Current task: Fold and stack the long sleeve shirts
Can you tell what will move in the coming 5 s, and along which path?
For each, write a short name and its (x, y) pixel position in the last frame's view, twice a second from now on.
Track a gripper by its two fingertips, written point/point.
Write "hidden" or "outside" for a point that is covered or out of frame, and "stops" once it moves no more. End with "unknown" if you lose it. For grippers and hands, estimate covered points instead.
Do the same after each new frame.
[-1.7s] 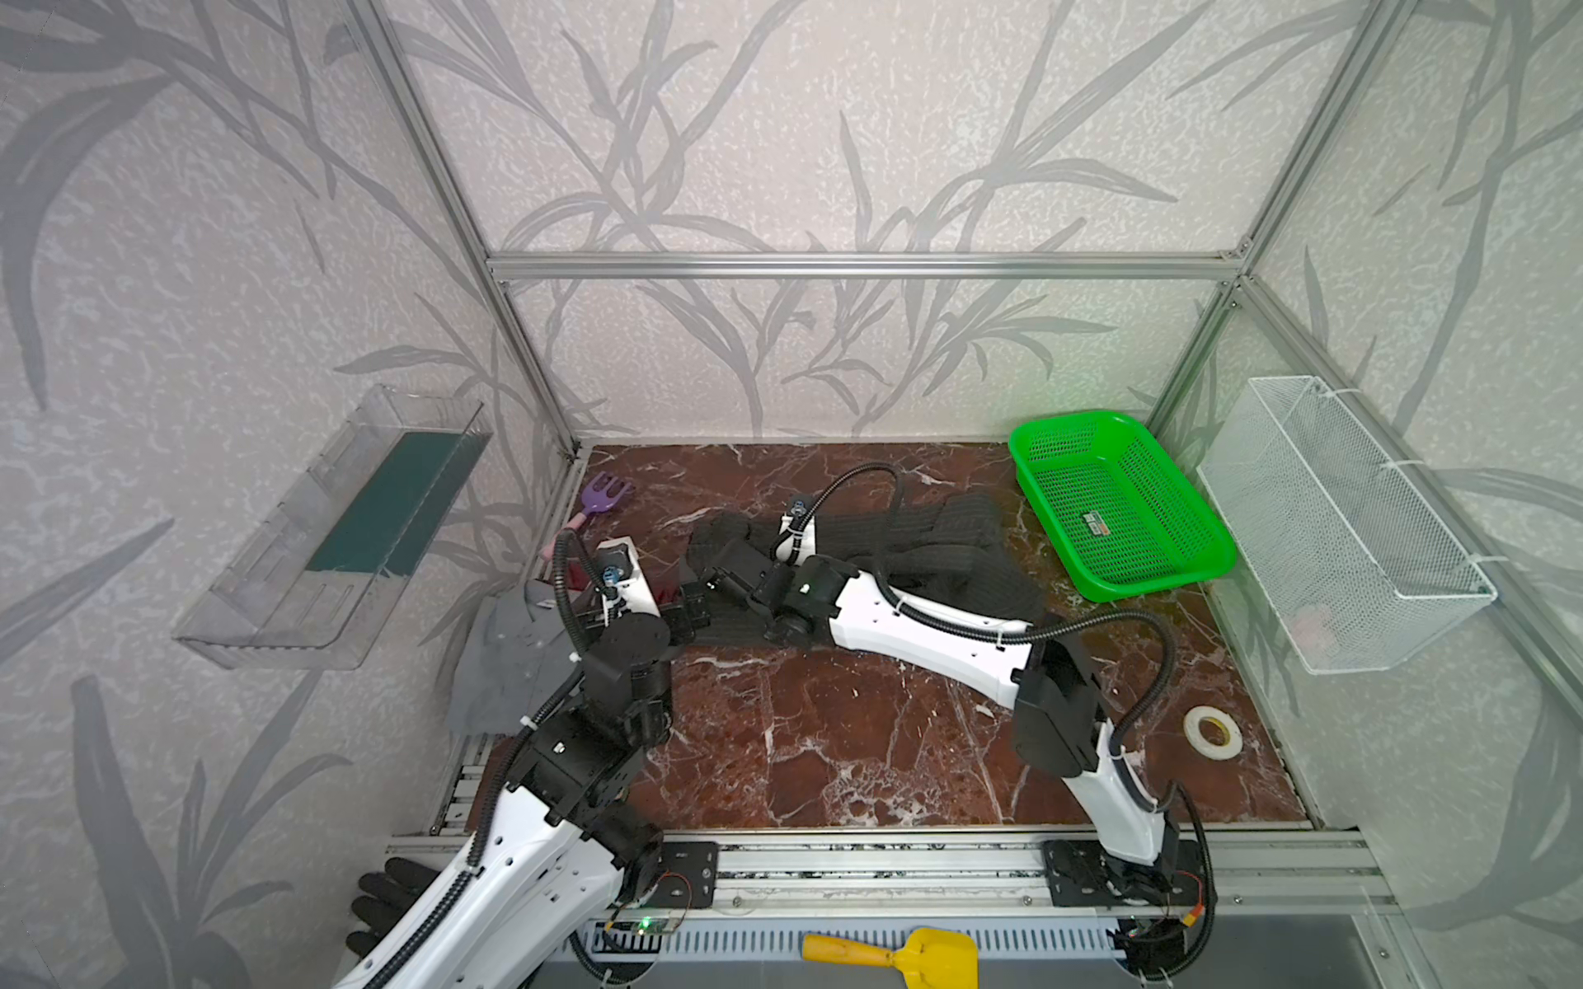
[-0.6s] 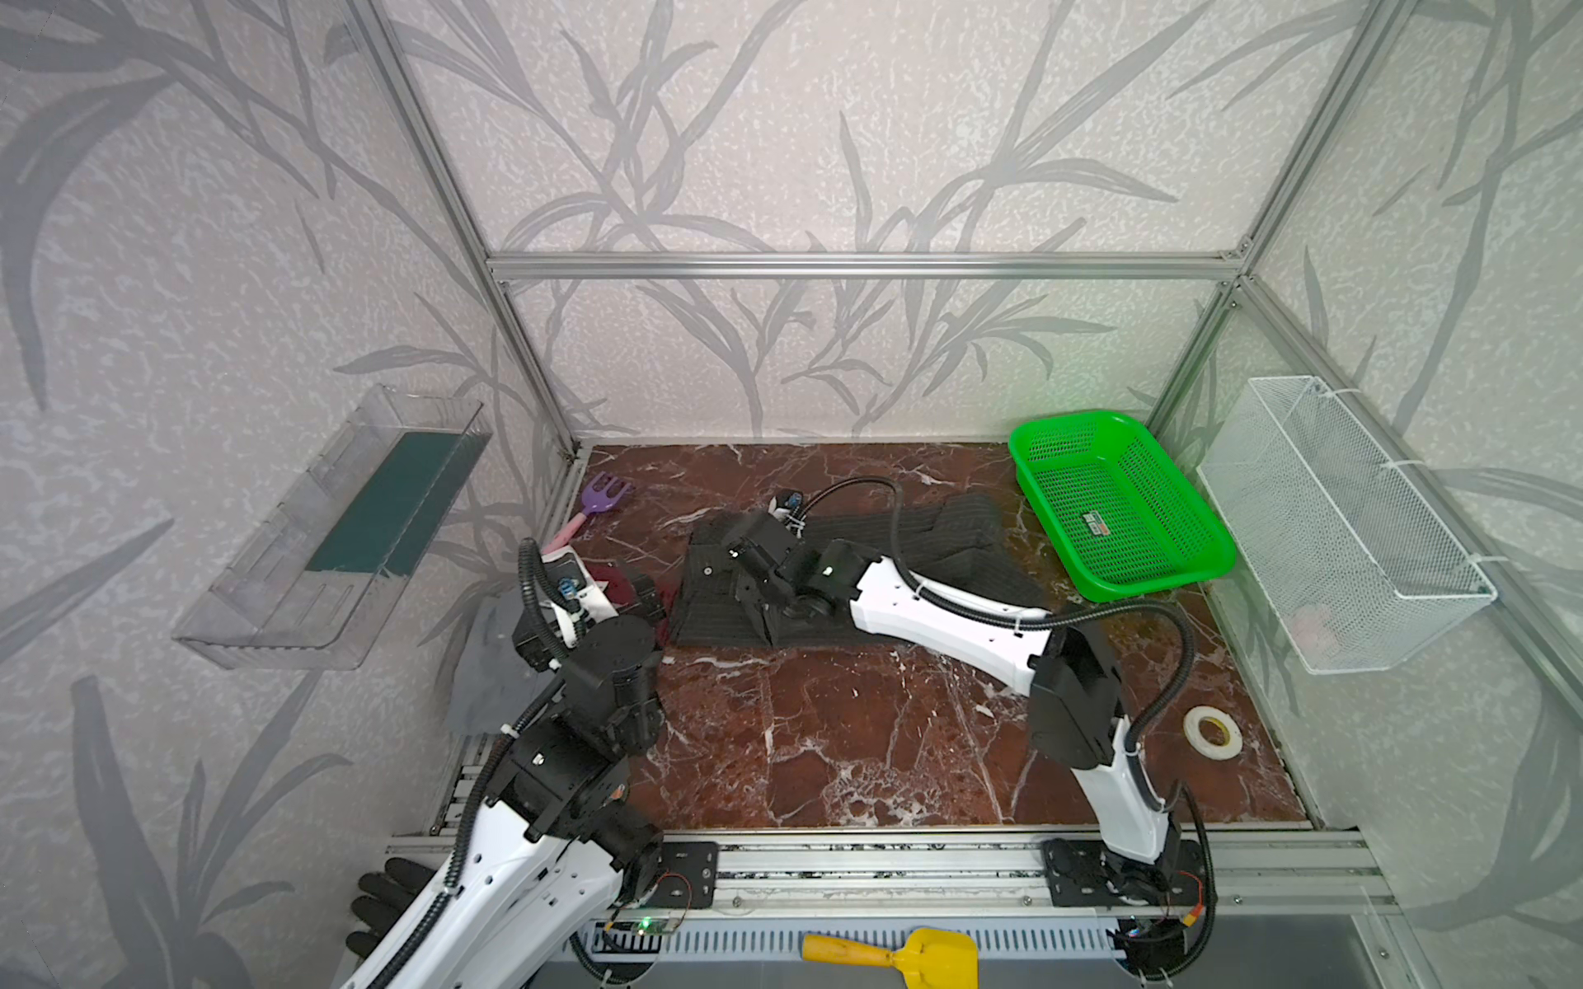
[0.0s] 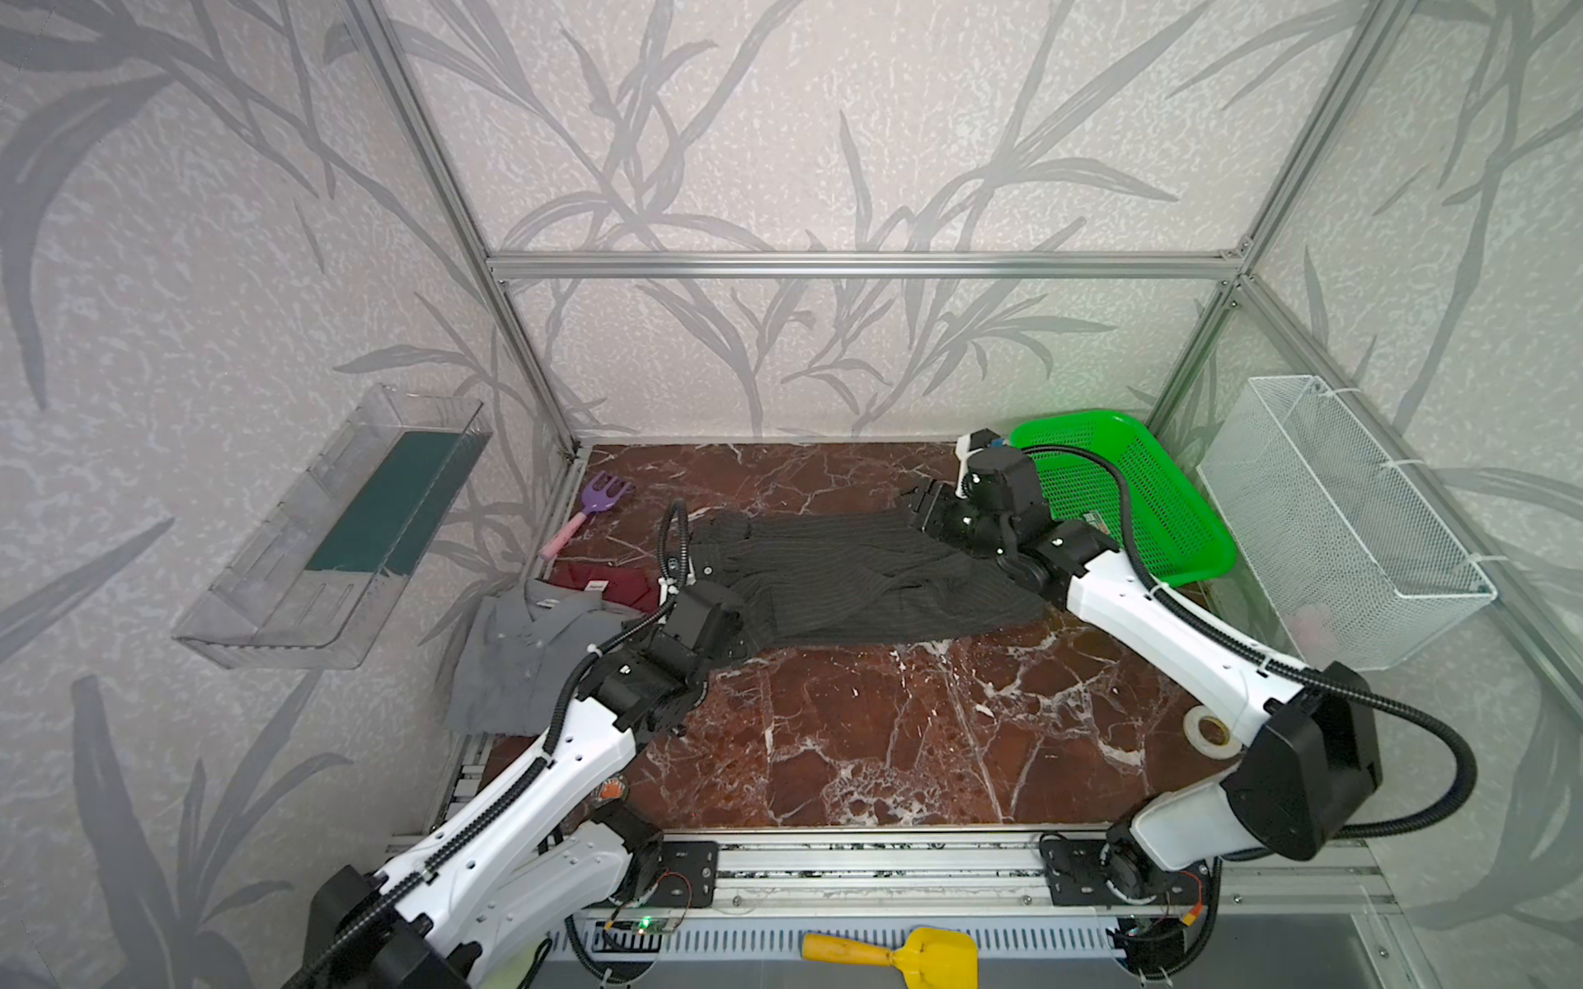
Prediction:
left gripper: (720, 626)/(737, 643) (741, 629)/(759, 647) (763, 609)/(782, 624) (769, 594)/(789, 608) (761, 563)/(776, 576) (749, 525)/(759, 535) (746, 486)/(752, 495) (734, 522)/(742, 533) (725, 564)/(735, 576) (720, 579)/(732, 594) (715, 595)/(729, 614)
right gripper: (905, 502)/(920, 527) (942, 525)/(957, 552) (954, 535)/(969, 562) (957, 537)/(971, 564) (961, 549)/(975, 574) (965, 567)/(978, 588) (955, 583)/(968, 602) (958, 596)/(970, 616) (972, 567)/(986, 585) (959, 561)/(972, 579) (945, 576)/(958, 595)

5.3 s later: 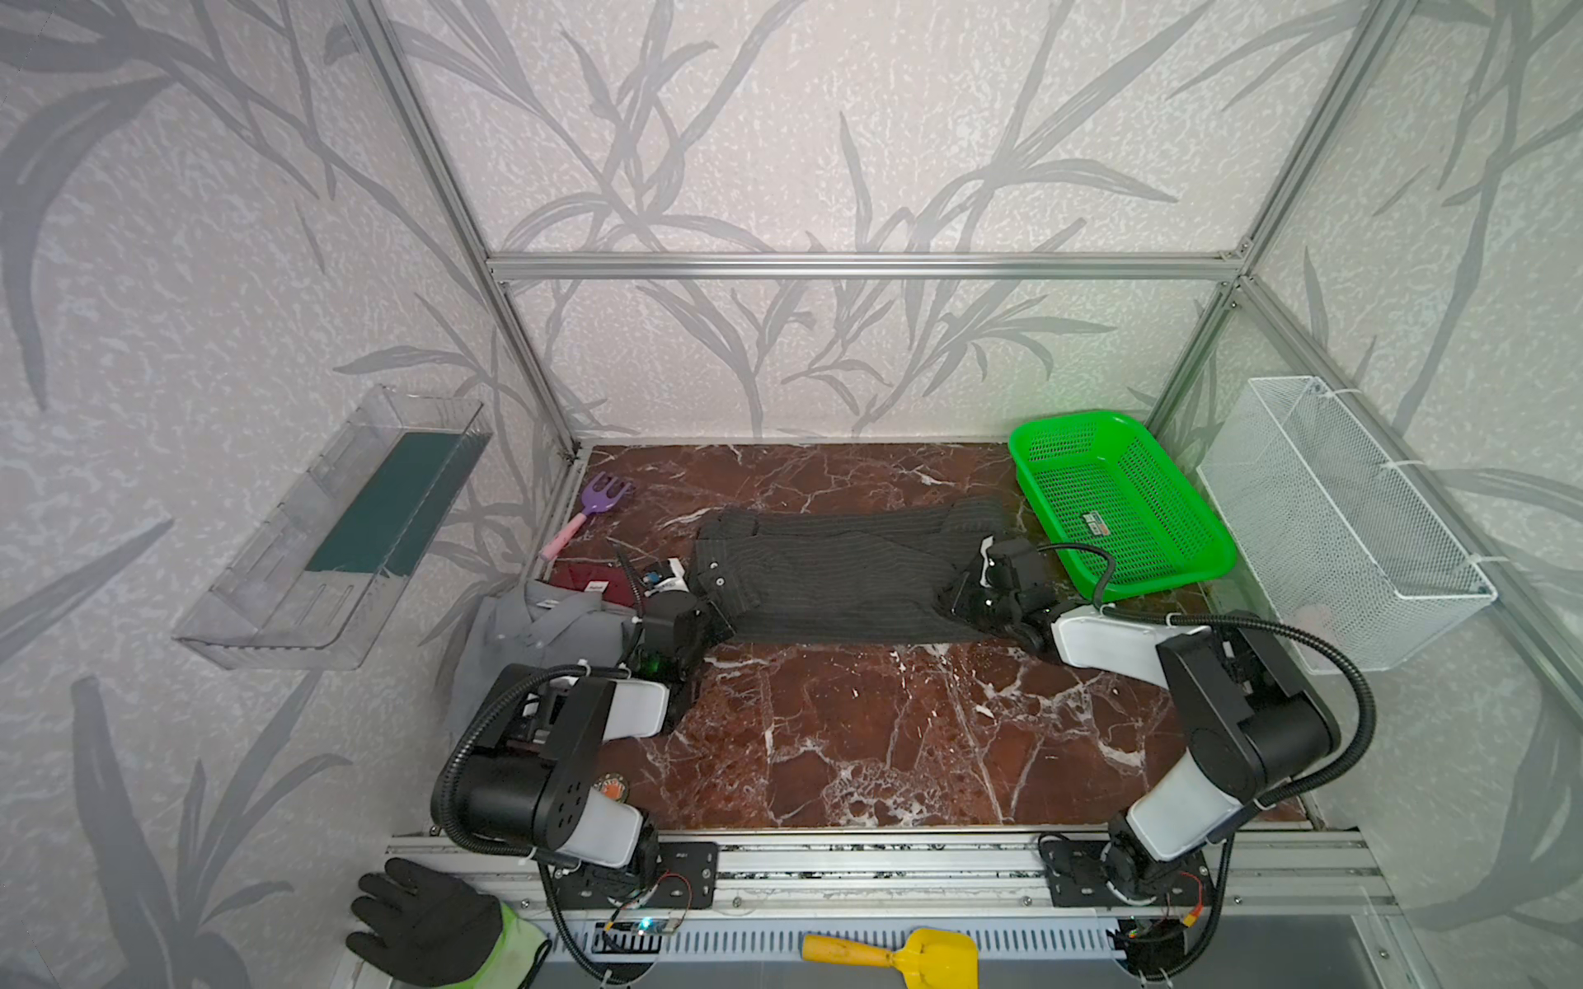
dark pinstriped shirt: (856, 574) (856, 574) (856, 574) (860, 576) (857, 594) (848, 609) (848, 611) (850, 609) stops
left gripper: (712, 606)/(727, 626) (715, 564)/(732, 596) (729, 580)/(742, 590) (750, 613)/(762, 616) (812, 680)/(822, 688) (856, 693)/(866, 707) (780, 652)/(792, 669) (754, 681)/(764, 695) (779, 721)/(787, 733) (802, 716)/(806, 741) (792, 690)/(795, 733)
right gripper: (942, 593)/(955, 613) (965, 579)/(967, 608) (932, 581)/(940, 596) (929, 563)/(939, 572) (918, 539)/(928, 546) (892, 526)/(902, 534) (886, 540)/(898, 553) (846, 654)/(856, 668) (879, 638)/(887, 651) (913, 642)/(920, 659) (921, 678)/(926, 700)

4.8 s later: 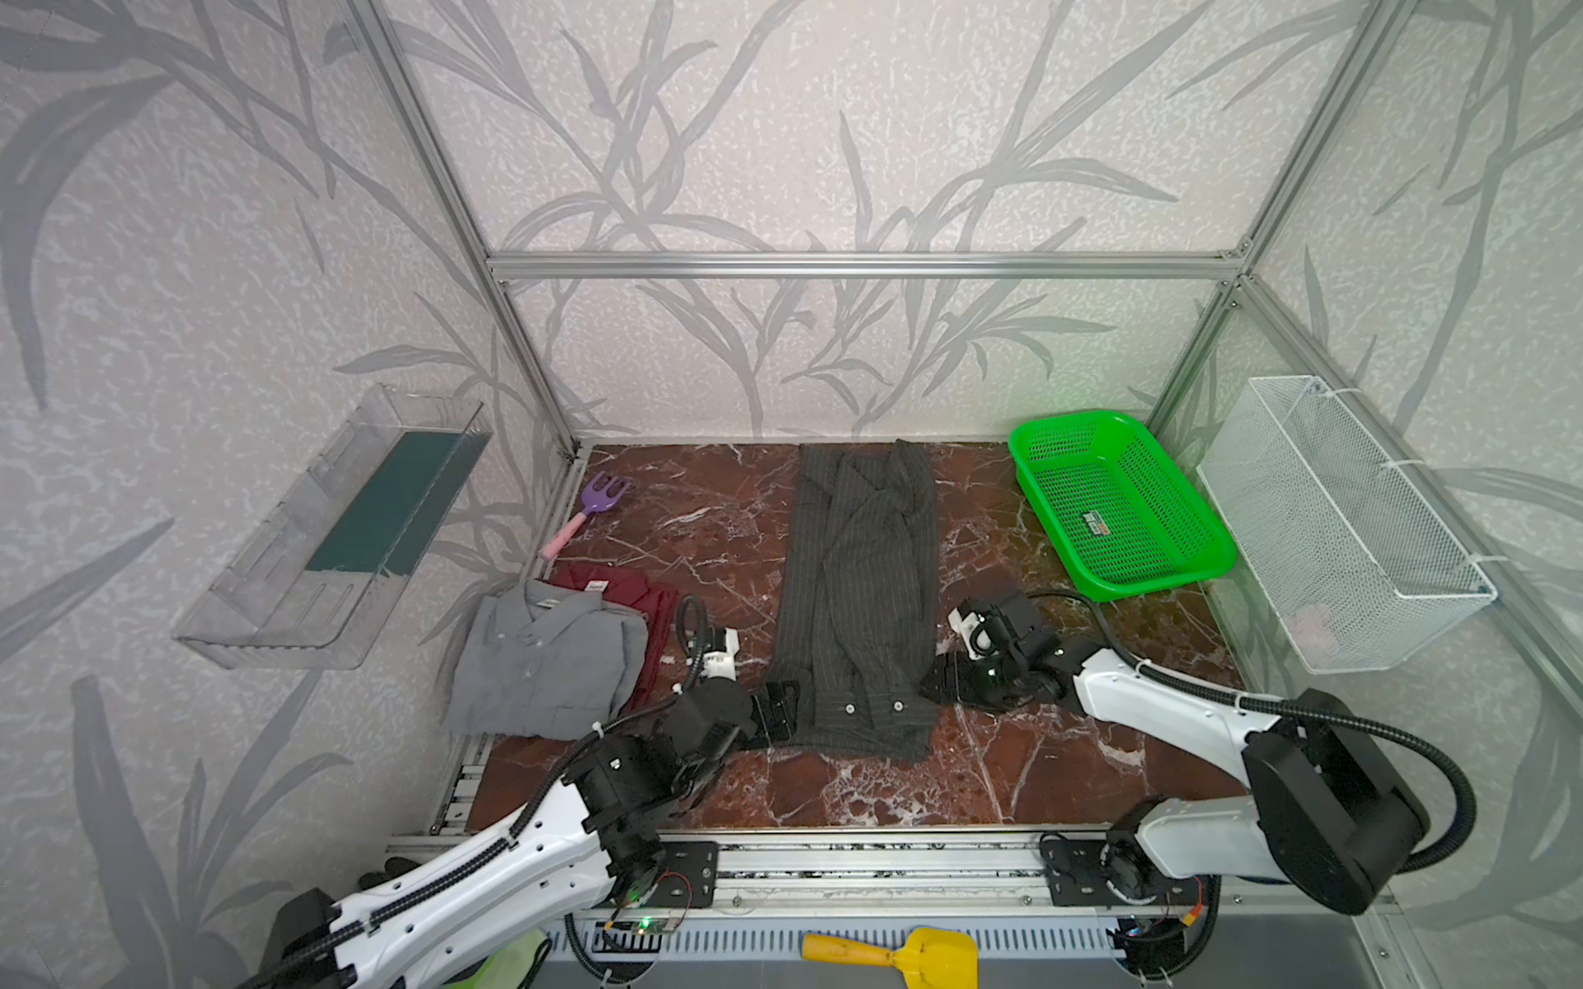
dark pinstriped shirt: (858, 601) (858, 601) (858, 601) (857, 602) (857, 606) (866, 616) (868, 608) (868, 584) (868, 574) stops
left gripper: (791, 687)/(794, 732) (794, 693)/(797, 734) (796, 699)/(801, 736) (795, 708)/(800, 734) (796, 720)/(801, 734) (809, 724)/(814, 737) (816, 697)/(821, 707) (821, 660)/(824, 670) (821, 618)/(824, 628) (826, 603)/(829, 613) (822, 589)/(827, 599)
right gripper: (925, 675)/(930, 697) (915, 683)/(920, 705) (905, 691)/(910, 713) (905, 696)/(910, 713) (911, 703)/(916, 715) (925, 715)/(930, 724) (933, 697)/(937, 707) (930, 650)/(935, 660) (925, 635)/(930, 645) (925, 628)/(930, 638) (927, 614)/(932, 623)

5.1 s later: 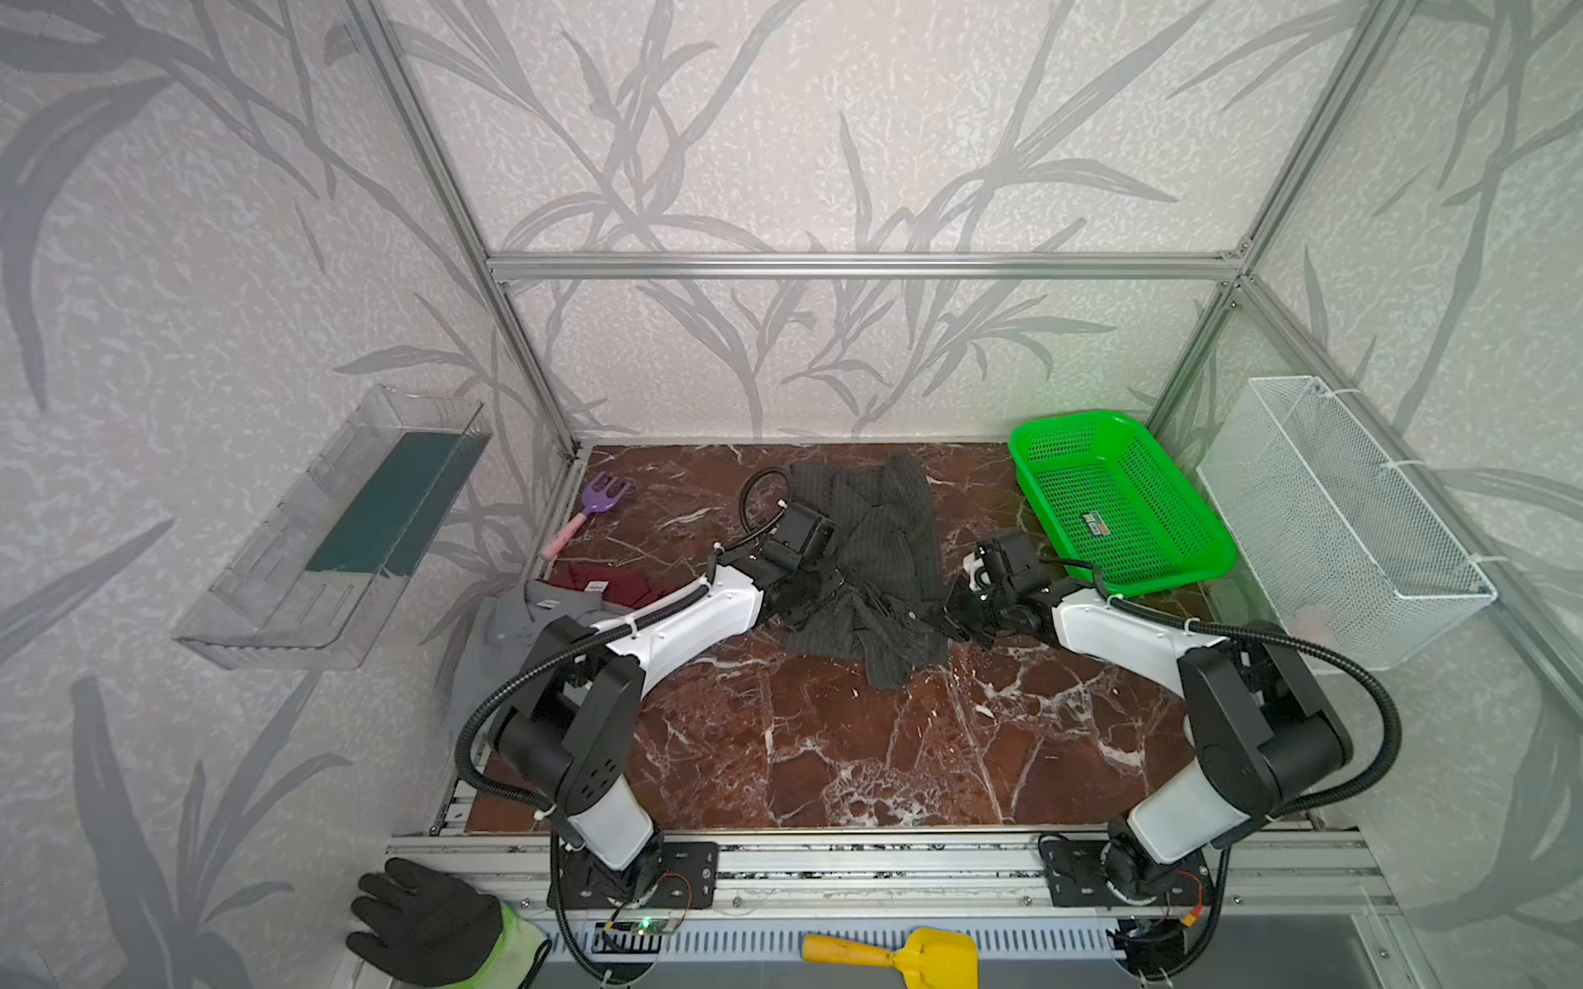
left gripper: (821, 586)/(826, 596) (819, 555)/(824, 565) (811, 532)/(816, 541) (801, 561)/(809, 571) (811, 566)/(819, 576) (822, 556)/(830, 565) (826, 547)/(834, 556) (815, 533)/(828, 538) (802, 547)/(815, 557) (784, 567)/(794, 587) (769, 584)/(776, 611)
right gripper: (927, 611)/(933, 621) (934, 584)/(939, 594) (942, 549)/(950, 564) (933, 621)/(942, 635) (905, 584)/(915, 596) (898, 554)/(908, 569) (900, 556)/(910, 571) (905, 566)/(915, 581) (887, 565)/(897, 580) (875, 555)/(887, 568) (862, 543)/(874, 556)

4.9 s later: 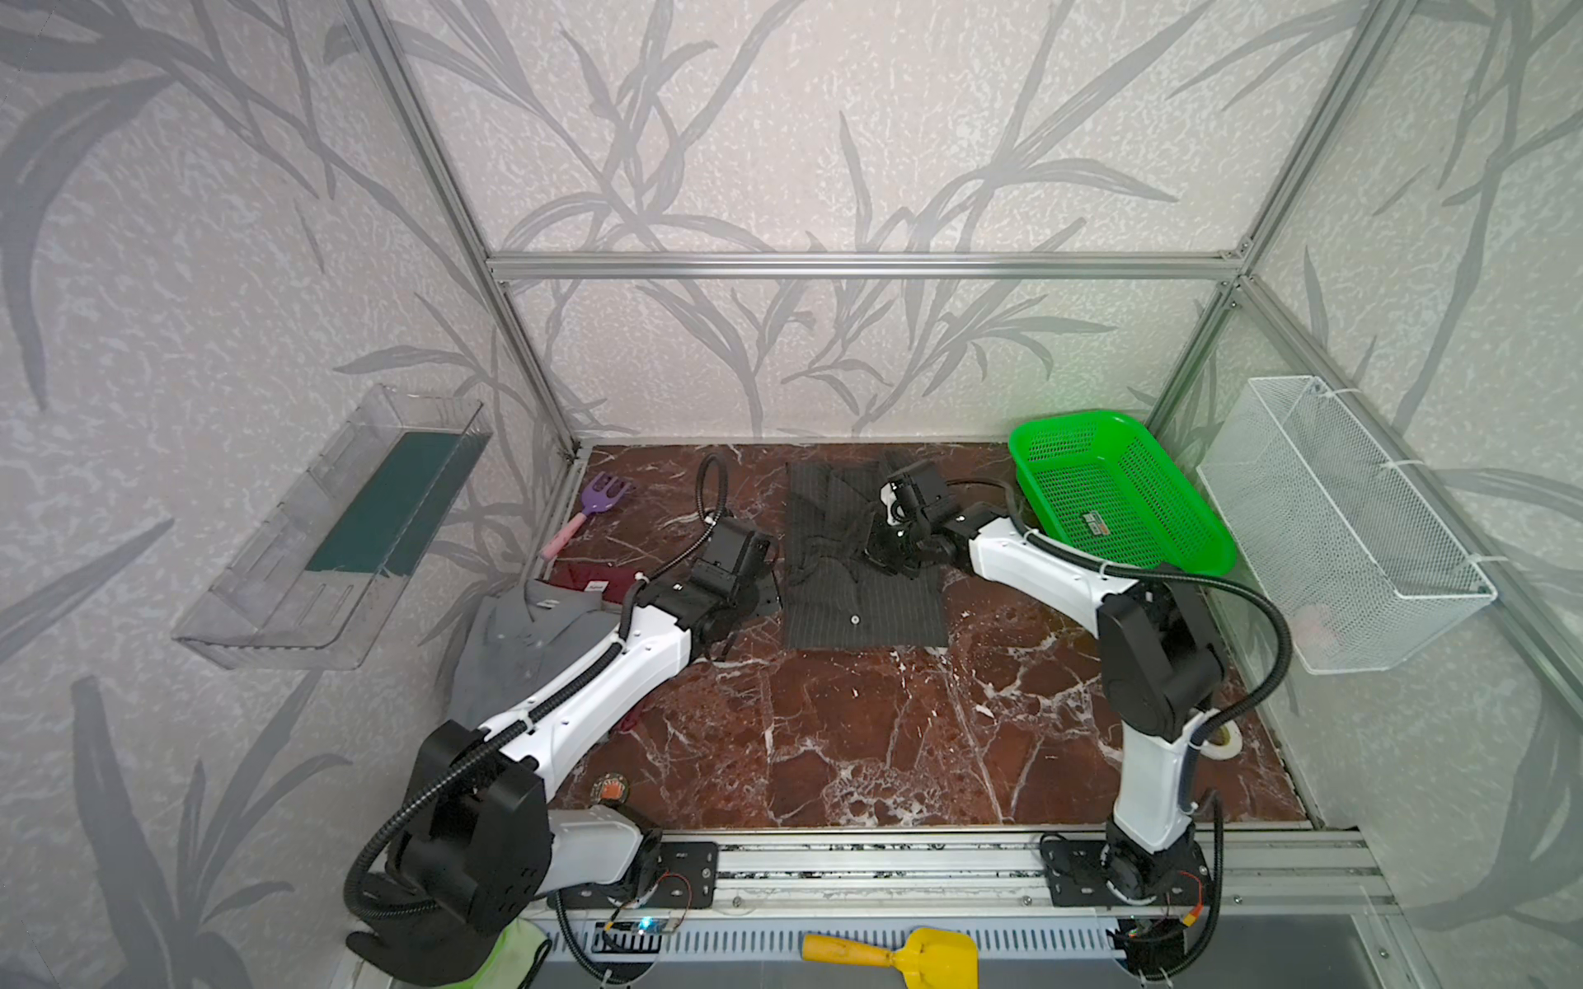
dark pinstriped shirt: (866, 554) (866, 554) (866, 554) (866, 553) (864, 548) (863, 543) (863, 541) (856, 566) (843, 640) (841, 660) (841, 660)
left gripper: (769, 584)/(777, 611) (767, 586)/(774, 616) (767, 586)/(774, 616) (767, 586)/(775, 616) (773, 589)/(780, 619) (778, 590)/(786, 620) (782, 590)/(789, 617) (776, 601)/(783, 621) (759, 625)/(766, 651) (752, 676)/(760, 708) (760, 689)/(767, 719)
right gripper: (863, 546)/(876, 559) (853, 524)/(866, 537) (839, 544)/(851, 556) (829, 551)/(841, 563) (834, 540)/(847, 551) (842, 532)/(854, 542) (874, 546)/(885, 555) (879, 603)/(888, 612) (832, 686)/(842, 697) (859, 623)/(873, 641) (888, 599)/(901, 619)

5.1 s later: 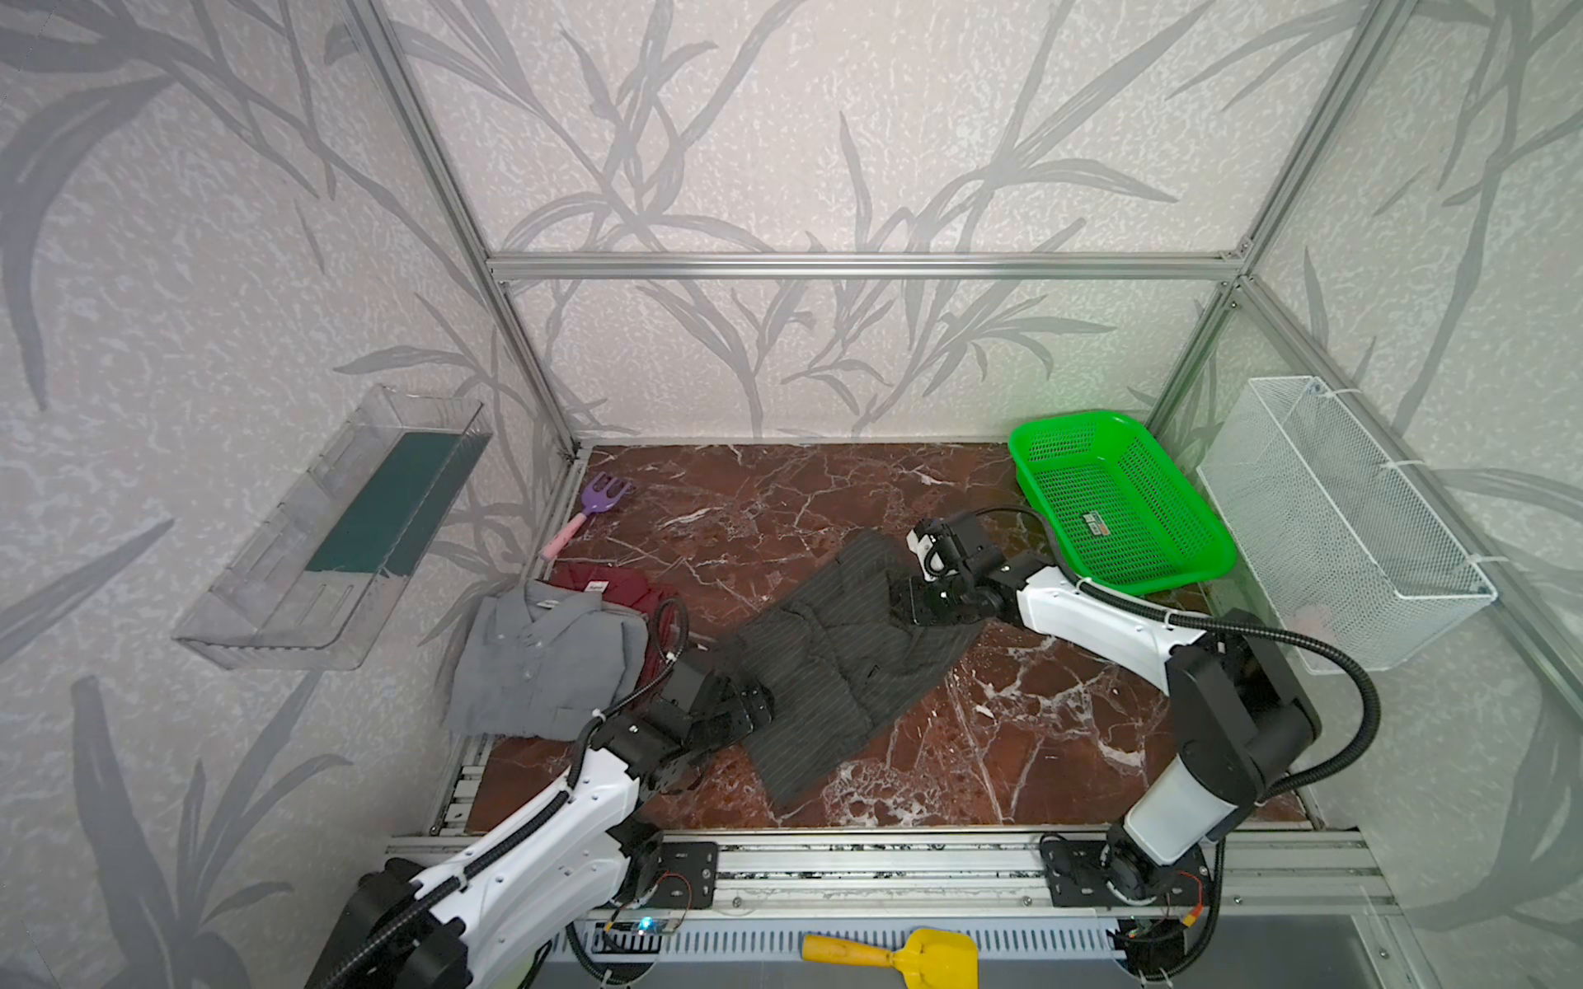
dark pinstriped shirt: (841, 660) (841, 660) (840, 660) (837, 657) (827, 651) (815, 646) (813, 639) (821, 630) (833, 631) (850, 642) (861, 646)
left gripper: (762, 690)/(769, 719) (758, 692)/(765, 717) (749, 703)/(754, 715) (738, 695)/(743, 707) (731, 647)/(738, 655) (756, 611)/(765, 617) (808, 581)/(818, 586) (905, 566)/(915, 571) (929, 570)/(939, 575) (931, 582)/(941, 587) (920, 598)/(933, 603)
right gripper: (893, 598)/(905, 618) (898, 612)/(910, 629) (900, 617)/(910, 629) (913, 614)/(921, 624) (928, 633)/(935, 643) (919, 635)/(927, 647) stops

